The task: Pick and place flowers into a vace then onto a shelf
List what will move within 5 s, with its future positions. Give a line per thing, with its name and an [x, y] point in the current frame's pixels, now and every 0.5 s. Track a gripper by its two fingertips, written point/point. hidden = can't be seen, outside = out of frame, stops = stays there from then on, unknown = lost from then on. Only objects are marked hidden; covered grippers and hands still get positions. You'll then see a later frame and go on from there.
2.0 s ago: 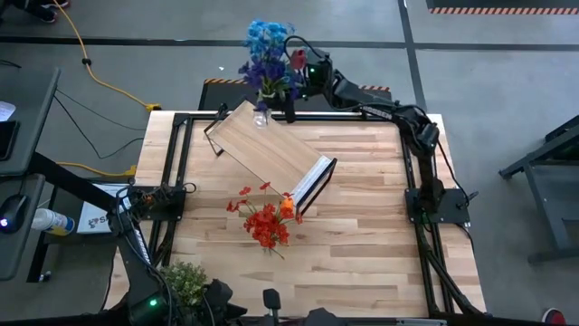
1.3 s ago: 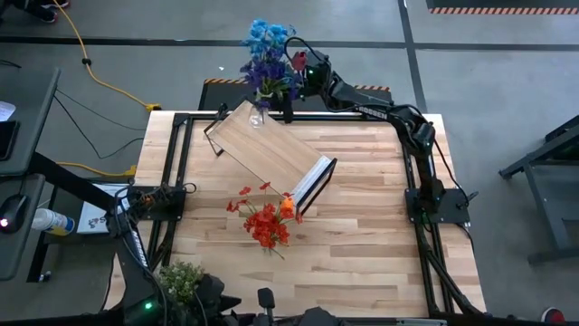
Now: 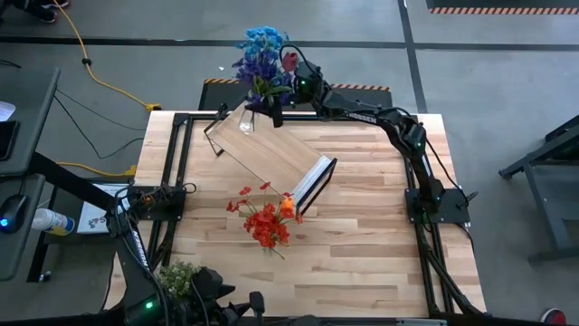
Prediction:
glass vase with blue and purple flowers: [264, 73] [260, 81] [257, 88] [263, 97] [284, 98] [318, 105] [313, 115] [309, 124] [304, 132] stops
robot's left gripper: [234, 289]/[250, 305] [235, 289]/[251, 305] [235, 289]/[251, 305] [235, 289]/[251, 305] [237, 290]/[253, 305] [239, 286]/[254, 302] [243, 283]/[259, 297] stops
robot's right gripper: [248, 104]/[247, 97] [245, 112]/[244, 104] [247, 119]/[246, 111] [264, 132]/[261, 124] [285, 132]/[280, 123] [306, 137]/[303, 127] [305, 156]/[301, 145] [299, 161]/[295, 151] stops

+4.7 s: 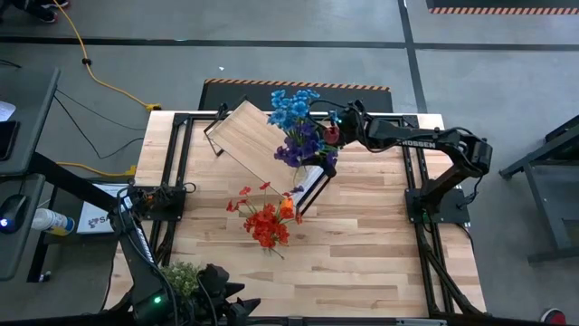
robot's left gripper: [244, 287]/[260, 301] [244, 287]/[260, 301] [244, 287]/[260, 301] [244, 287]/[260, 301] [244, 287]/[260, 301] [244, 287]/[260, 301] [244, 287]/[260, 301] [244, 287]/[260, 301] [247, 283]/[263, 297] [265, 258]/[283, 274] [264, 272]/[280, 293]
robot's right gripper: [295, 163]/[292, 153] [297, 160]/[293, 150] [299, 165]/[293, 152] [299, 164]/[292, 148] [301, 160]/[295, 144] [303, 161]/[297, 144] [307, 157]/[302, 141] [315, 150]/[310, 133] [331, 130]/[333, 113] [344, 121]/[349, 104] [353, 119]/[359, 100]

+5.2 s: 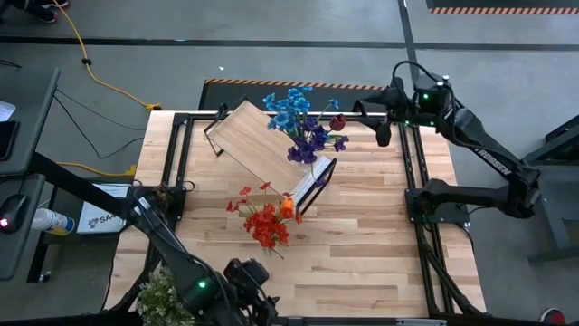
glass vase with red and orange flowers: [267, 222] [267, 222] [267, 222] [267, 222] [267, 222] [267, 222] [267, 222] [265, 221] [263, 219] [261, 218] [252, 200]
robot's left gripper: [264, 278]/[279, 299] [266, 285]/[283, 304] [265, 274]/[283, 291] [258, 256]/[278, 270] [259, 251]/[279, 262] [257, 245]/[277, 255] [258, 238]/[278, 247] [261, 230]/[281, 239] [266, 231]/[277, 235] [265, 232]/[276, 236] [264, 223]/[276, 228]
robot's right gripper: [356, 118]/[361, 100] [362, 117]/[369, 100] [364, 122]/[370, 105] [364, 125]/[370, 107] stops

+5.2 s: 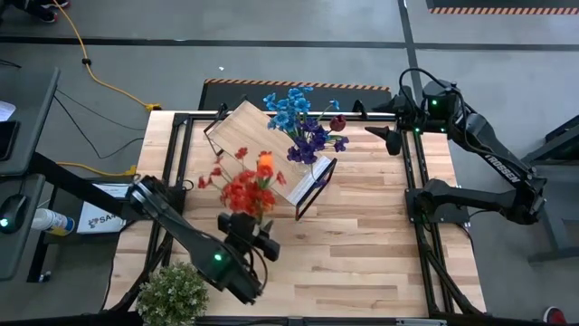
glass vase with red and orange flowers: [248, 192] [212, 155] [175, 86] [184, 84] [194, 82] [209, 83] [221, 85] [224, 83] [228, 84] stops
robot's left gripper: [262, 215]/[273, 221] [244, 177]/[254, 186] [213, 111]/[226, 115] [208, 90]/[222, 90] [208, 100]/[221, 98] [223, 107]/[235, 106] [233, 107]/[244, 107] [234, 109]/[247, 108] [236, 112]/[249, 112] stops
robot's right gripper: [365, 128]/[370, 110] [364, 121]/[370, 102] [364, 115]/[371, 96] [365, 112]/[374, 93] [366, 113]/[374, 94] [366, 112]/[374, 93] [366, 111]/[374, 95] [370, 111]/[378, 96] stops

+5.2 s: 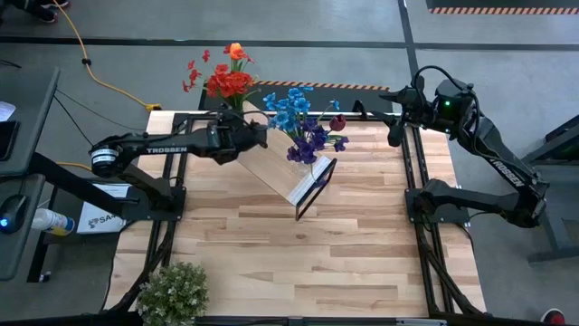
robot's left gripper: [234, 117]/[253, 119] [236, 128]/[258, 132] [235, 140]/[256, 147] [235, 159]/[252, 174] [210, 150]/[222, 168] [194, 145]/[206, 162] [196, 153]/[207, 166] [206, 162]/[216, 177] [215, 172]/[224, 186] [221, 177]/[229, 191] [219, 164]/[228, 179]
robot's right gripper: [371, 111]/[378, 96] [371, 111]/[378, 96] [371, 110]/[378, 96] [382, 103]/[391, 89] [411, 101]/[421, 88] [404, 122]/[410, 112] [396, 139]/[399, 130] [402, 156]/[403, 146] [395, 165]/[395, 154] [395, 159]/[396, 148] [380, 165]/[376, 155]

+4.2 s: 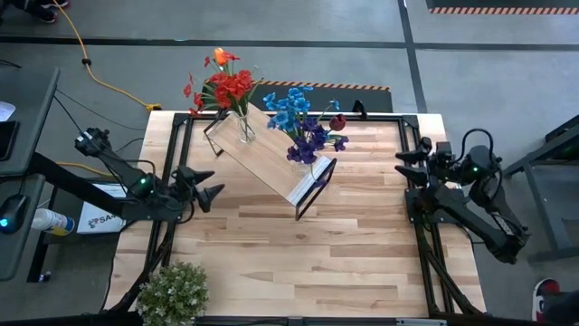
robot's left gripper: [214, 172]/[224, 185] [220, 171]/[229, 185] [216, 160]/[225, 174] [213, 154]/[223, 168] [217, 154]/[225, 169] [218, 156]/[226, 170] [208, 145]/[221, 158] [219, 160]/[227, 176] [224, 169]/[228, 186] stops
robot's right gripper: [395, 167]/[394, 156] [390, 158]/[390, 147] [377, 168]/[374, 158] [371, 176]/[368, 166] [372, 181]/[369, 170] [373, 182]/[369, 170] [367, 172]/[368, 161] [366, 175]/[367, 163] [367, 183]/[365, 171] stops

